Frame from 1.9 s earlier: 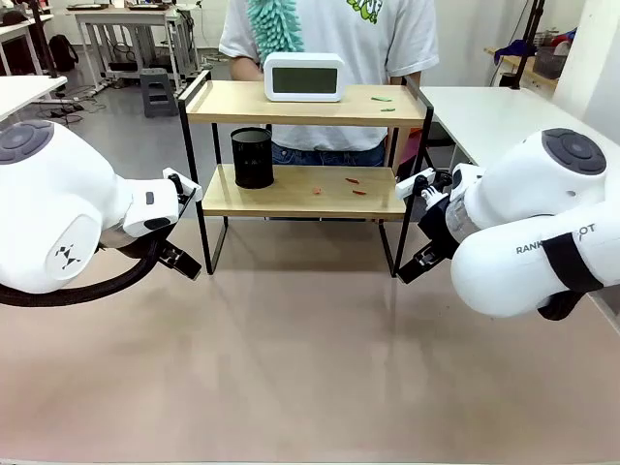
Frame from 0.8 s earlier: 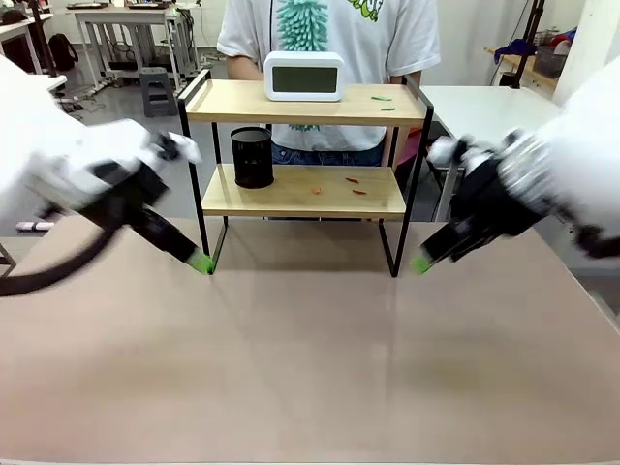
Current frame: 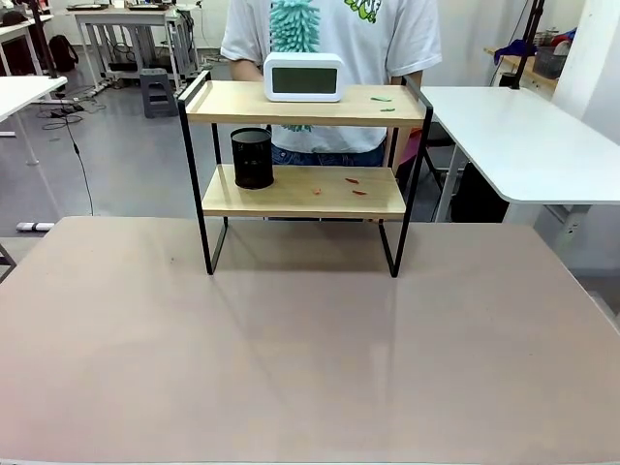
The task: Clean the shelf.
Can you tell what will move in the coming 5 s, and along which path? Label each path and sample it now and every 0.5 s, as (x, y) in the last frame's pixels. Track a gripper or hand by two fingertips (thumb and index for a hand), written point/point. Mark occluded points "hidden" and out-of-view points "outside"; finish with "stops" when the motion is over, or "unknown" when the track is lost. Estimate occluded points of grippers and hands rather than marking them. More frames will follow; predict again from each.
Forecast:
turquoise microfiber duster: (294, 36) (191, 16) (134, 98) (126, 97) (128, 98) (127, 98) (125, 97) (122, 96) (124, 98) (104, 108) (43, 186)
hand on the left: (293, 95)/(302, 107) (209, 51)/(201, 64) (178, 74)/(171, 89) (170, 70)/(164, 86) (171, 70)/(165, 87) (171, 71)/(165, 87) (170, 71)/(163, 86) (168, 70)/(162, 86) (168, 69)/(163, 86) outside outside
robot's left gripper: outside outside outside outside (14, 69)/(21, 123) (76, 66)/(81, 120) (87, 81)/(92, 127) (98, 95)/(100, 123) (104, 106)/(104, 113) (88, 117)/(88, 124) outside

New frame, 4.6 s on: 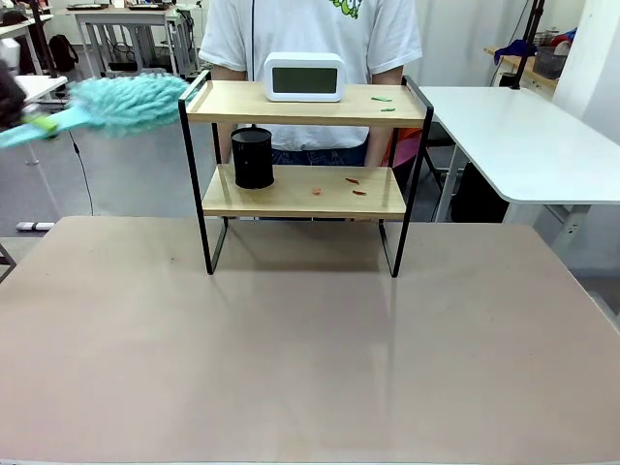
turquoise microfiber duster: (99, 110) (29, 205) (34, 223) (27, 217) (27, 217) (30, 234) (59, 287) (133, 251) (172, 228) (202, 199) (229, 190)
black mesh pen holder: (253, 158) (253, 158) (253, 158) (253, 158) (276, 105) (291, 35) (286, 44) (290, 25) (306, 14) (334, 12) (350, 13)
hand on the right: outside outside outside (259, 136)/(268, 157) (280, 93)/(282, 109) (297, 21)/(298, 29) (291, 33)/(292, 40) (295, 14)/(294, 25) (312, 2)/(310, 15) (343, 2)/(341, 16) (359, 3)/(356, 20)
robot's left gripper: (66, 128)/(66, 134) outside outside outside outside outside outside (98, 281)/(95, 279) (98, 280)/(95, 277) (144, 244)/(139, 243) (190, 234)/(185, 233)

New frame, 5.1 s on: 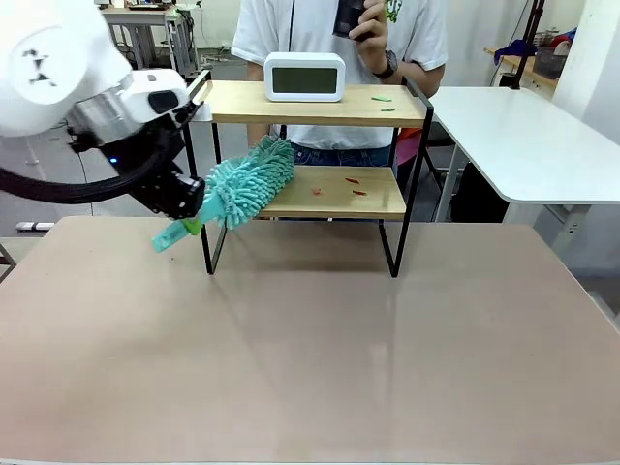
turquoise microfiber duster: (234, 190) (276, 195) (283, 209) (290, 223) (282, 228) (213, 197) (108, 143) (8, 120) (10, 145) (9, 143) (9, 137)
black mesh pen holder: (353, 14) (354, 11) (352, 12) (351, 13) (349, 14) (347, 14) (345, 14) (333, 30) (305, 68) (272, 118) (245, 158)
orange paper scrap: (317, 191) (322, 192) (347, 224) (373, 257) (393, 283) stops
red paper scrap: (352, 180) (352, 180) (363, 219) (374, 258) (383, 290) stops
red paper scrap: (359, 192) (359, 192) hidden hidden hidden hidden (396, 308) stops
hand on the right: (361, 4)/(358, 20) (362, 2)/(359, 16) (361, 3)/(358, 18) (360, 3)/(357, 19) (358, 4)/(355, 20) (355, 4)/(352, 20) (353, 4)/(349, 20) (341, 21)/(337, 30) (314, 63)/(312, 78) (299, 106)/(302, 124) (293, 130)/(296, 148)
robot's left gripper: (198, 232)/(192, 231) (243, 235)/(237, 233) (275, 236)/(270, 234) (272, 243)/(267, 240) (204, 264)/(202, 260) (165, 267)/(164, 263) outside outside outside outside outside

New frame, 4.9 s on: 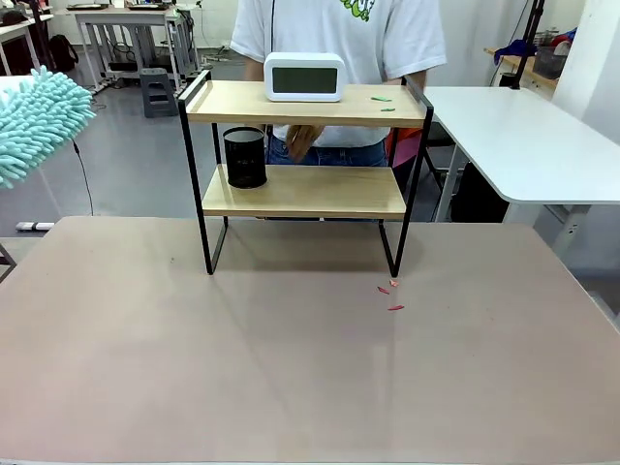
turquoise microfiber duster: (8, 141) (12, 119) (17, 96) (48, 64) (121, 19) (169, 26) (211, 45) (244, 60) (271, 70) (298, 80) (282, 94)
green paper scrap: (387, 109) (387, 109) (387, 109) (387, 109) (387, 109) (387, 109) (387, 109) (387, 109) (387, 109) (387, 109) (385, 182)
hand on the right: (288, 140)/(294, 161) (313, 86)/(306, 99) (338, 32)/(318, 37) (345, 0)/(318, 0) (327, 0)/(301, 0) (333, 0)/(306, 0) (346, 0)/(317, 0) (360, 0)/(331, 0) (375, 0)/(346, 0) (389, 0)/(361, 0) (389, 0)/(360, 0)
robot's left gripper: outside outside outside outside (134, 32)/(129, 39) (102, 17)/(97, 25) (208, 64)/(201, 68) (225, 81)/(219, 84) (236, 96)/(229, 98) (272, 101)/(266, 103) (289, 104)/(283, 106)

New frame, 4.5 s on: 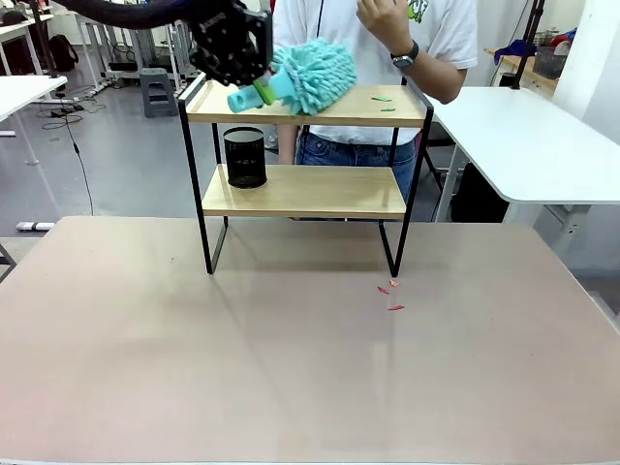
turquoise microfiber duster: (298, 80) (282, 94) (267, 107) (241, 104) (180, 31) (77, 11) (52, 57) (41, 58) (41, 56) (46, 50) (66, 22)
white digital clock: hidden hidden hidden hidden hidden hidden hidden (318, 23) (311, 76) stops
green paper scrap: (382, 99) hidden hidden hidden (318, 294) stops
green paper scrap: (387, 109) (385, 182) (382, 255) (380, 314) (380, 319) stops
hand on the right: (389, 0)/(361, 0) (389, 0)/(360, 0) (388, 0)/(359, 0) (387, 0)/(358, 0) (386, 0)/(356, 0) (380, 0)/(350, 0) (368, 0)/(340, 0) (337, 10)/(321, 18) (325, 51)/(312, 53) (339, 52)/(332, 39) outside
robot's left gripper: (272, 101)/(266, 103) (289, 104)/(283, 106) (256, 108)/(251, 110) (136, 99)/(136, 105) (102, 62)/(104, 69) outside (41, 94)/(37, 99) (26, 81)/(22, 87) (33, 87)/(29, 92) (33, 87)/(29, 93) (26, 38)/(25, 44)

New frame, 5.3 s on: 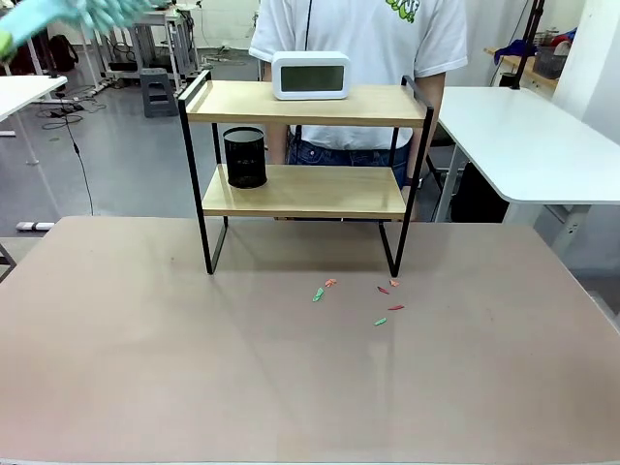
turquoise microfiber duster: (77, 5) (147, 78) (217, 152) (295, 214) (341, 237) (348, 244) (355, 254) (360, 260) (384, 253) (467, 196) (590, 77)
robot's left gripper: (7, 49)/(11, 56) (73, 172)/(81, 177) (70, 173)/(78, 178) (147, 222)/(154, 226) (171, 214)/(177, 217) (175, 217)/(181, 221) (178, 230)/(185, 234) (178, 232)/(185, 235) (155, 203)/(178, 215) outside/(38, 110) outside/(22, 80)
robot's right gripper: outside (575, 116)/(589, 46) (572, 122)/(584, 55) (463, 176)/(461, 116) (414, 251)/(412, 194) (428, 287)/(428, 266) (424, 280)/(424, 275) (425, 280)/(425, 273) (428, 278)/(428, 269) (502, 218)/(507, 207) outside

